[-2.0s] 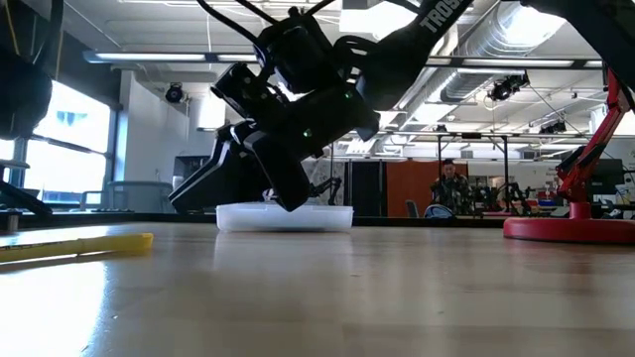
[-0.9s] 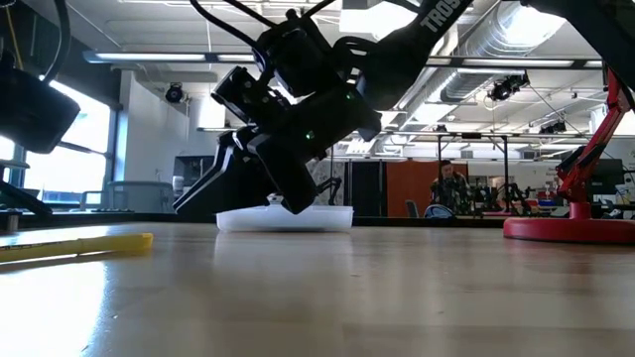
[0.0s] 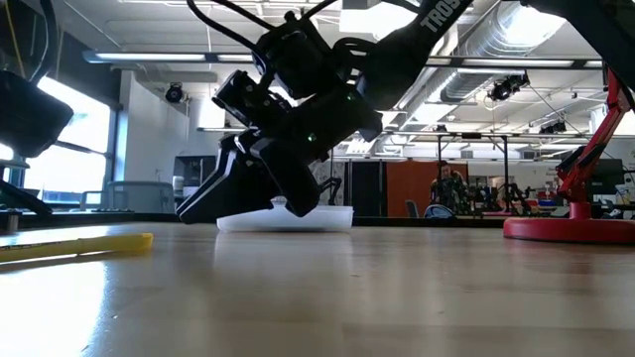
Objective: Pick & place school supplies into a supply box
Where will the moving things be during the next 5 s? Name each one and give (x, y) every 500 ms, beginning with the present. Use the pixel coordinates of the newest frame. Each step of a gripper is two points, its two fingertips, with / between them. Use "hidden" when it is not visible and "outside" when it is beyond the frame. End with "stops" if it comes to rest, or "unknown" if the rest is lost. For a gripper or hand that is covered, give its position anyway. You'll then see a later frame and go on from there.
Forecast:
yellow marker: (71, 247) (71, 247) (71, 247) (71, 247) (71, 247) (71, 247) (71, 247) (71, 247) (71, 247) (71, 247) (105, 231)
dark pen: hidden hidden hidden (69, 235) (108, 234) (134, 234) (134, 235) (137, 236) stops
robot's left gripper: outside outside (46, 250)/(50, 249) (137, 217)/(139, 217) (171, 209)/(171, 209) (177, 206)/(185, 204) (146, 218)/(152, 217) (150, 229)/(164, 229) (151, 245)/(168, 249) (141, 177)/(154, 178) (156, 127)/(168, 124)
robot's right gripper: (184, 219)/(183, 214) (185, 219)/(183, 214) (185, 220)/(184, 215) (185, 220)/(184, 215) (181, 220)/(180, 216) (181, 220)/(180, 217) (183, 223)/(182, 219) (185, 225)/(183, 221) (214, 252)/(210, 247) (166, 187)/(163, 184) (66, 220)/(64, 211)

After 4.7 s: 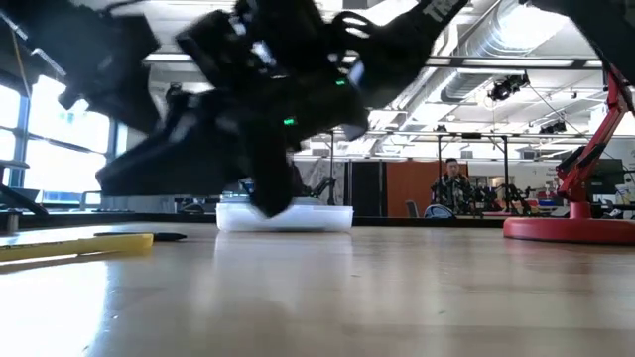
yellow marker: (71, 247) (134, 216) (196, 186) (249, 166) (263, 190) (278, 214) (280, 222) stops
robot's left gripper: (155, 137)/(166, 135) (156, 126)/(168, 124) (154, 126)/(165, 126) (153, 128)/(163, 127) (156, 131)/(164, 129) (150, 155)/(149, 157) (123, 145)/(117, 152) (110, 172)/(99, 167) (103, 162)/(86, 148) (146, 187)/(137, 186) (140, 209)/(128, 206)
robot's right gripper: (104, 183)/(102, 175) (94, 256)/(90, 247) (136, 275)/(135, 274) (270, 163)/(269, 162) (274, 190)/(274, 190) (275, 200)/(276, 198) (265, 201)/(267, 197) (234, 150)/(236, 148) (228, 147)/(231, 145) stops

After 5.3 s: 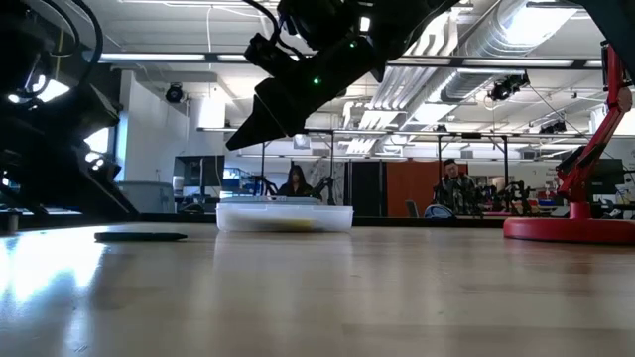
dark pen: (141, 237) (141, 237) (141, 237) (169, 210) (219, 194) (277, 197) (281, 207) (272, 220) (268, 225) stops
robot's left gripper: (135, 217)/(122, 217) (135, 241)/(122, 245) (134, 253)/(130, 255) (159, 217)/(156, 217) (243, 155)/(242, 154) (301, 185)/(302, 185) (288, 213)/(292, 213) (272, 145)/(278, 146) (234, 166)/(235, 166) (209, 202)/(209, 202) (217, 211)/(218, 211)
robot's right gripper: (228, 147)/(230, 145) (228, 147)/(230, 145) (228, 147)/(230, 145) (220, 147)/(221, 147) (265, 173)/(263, 166) (310, 204)/(304, 197) (329, 193)/(326, 183) (334, 157)/(335, 152) (333, 165)/(337, 164) (348, 184)/(348, 184) (326, 209)/(326, 209)

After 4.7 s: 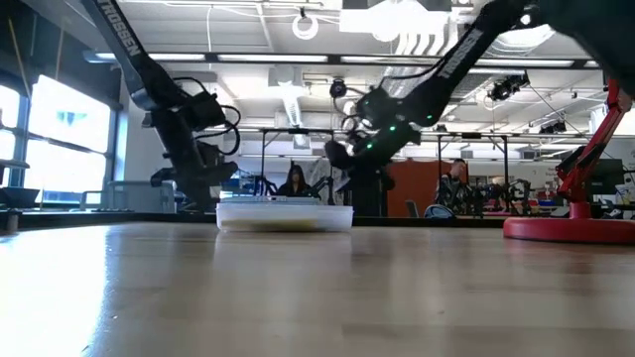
yellow marker: (280, 224) (280, 224) (278, 224) (271, 225) (264, 227) (261, 228) (261, 228) (260, 227) (258, 226) (247, 226) (255, 226)
dark pen: (268, 225) (268, 225) (266, 225) (259, 226) (253, 227) (251, 228) (251, 228) hidden hidden hidden hidden
translucent supply box with hinged lid: (285, 216) (285, 216) (283, 214) (275, 214) (267, 218) (264, 219) (264, 219) (264, 219) (262, 218) (255, 218) (265, 218)
robot's left gripper: (208, 206)/(208, 206) (219, 213)/(220, 213) (230, 210)/(230, 210) (234, 192)/(234, 192) (247, 172)/(248, 172) (246, 156)/(246, 156) (206, 203)/(206, 203) (218, 229)/(218, 229) (222, 228)/(222, 228) stops
robot's right gripper: (336, 192)/(336, 192) (323, 210)/(323, 210) (314, 211)/(314, 211) (315, 190)/(315, 190) (303, 177)/(303, 177) (313, 171)/(313, 171) (325, 193)/(325, 193) (330, 202)/(330, 202) (331, 221)/(331, 221) (318, 216)/(318, 216) (312, 200)/(312, 200)

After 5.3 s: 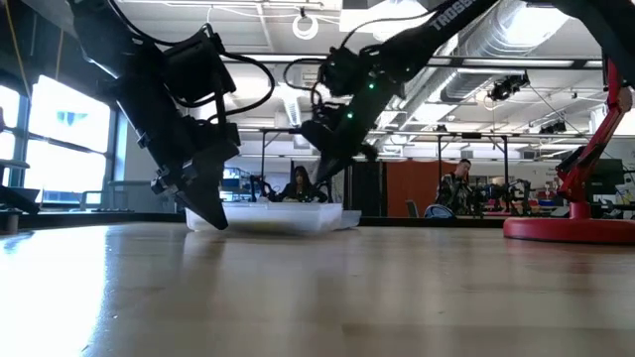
translucent supply box with hinged lid: (271, 218) (272, 218) (269, 217) (265, 212) (262, 196) (261, 210) (261, 210) (271, 211) (285, 211) (298, 211) (300, 211)
robot's left gripper: (222, 226)/(222, 226) (223, 225)/(223, 225) (229, 225)/(229, 225) (224, 228)/(224, 228) (224, 227)/(224, 227) (226, 225)/(226, 225) (217, 134)/(217, 134) (211, 197)/(211, 197) (231, 189)/(231, 189) (234, 179)/(234, 179) (211, 91)/(211, 91)
robot's right gripper: (317, 186)/(317, 186) (361, 224)/(361, 224) (346, 227)/(346, 227) (323, 190)/(323, 190) (300, 172)/(300, 172) (286, 158)/(286, 158) (291, 143)/(291, 143) (291, 187)/(291, 187) (340, 188)/(340, 188) (365, 178)/(365, 178) (374, 106)/(374, 106)

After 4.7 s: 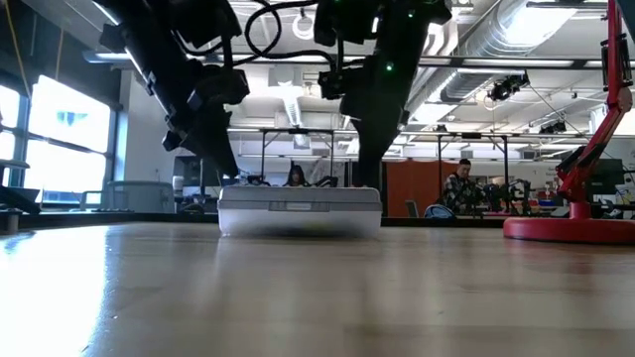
robot's left gripper: (232, 176)/(232, 176) (172, 46)/(173, 45) (139, 51)/(138, 49) (162, 31)/(160, 29) (164, 60)/(162, 58) (160, 126)/(158, 124) (161, 126)/(158, 124) (158, 82)/(155, 79) stops
robot's right gripper: (364, 175)/(364, 175) (405, 59)/(405, 59) (495, 11)/(495, 11) (523, 46)/(523, 46) (501, 88)/(501, 88) stops

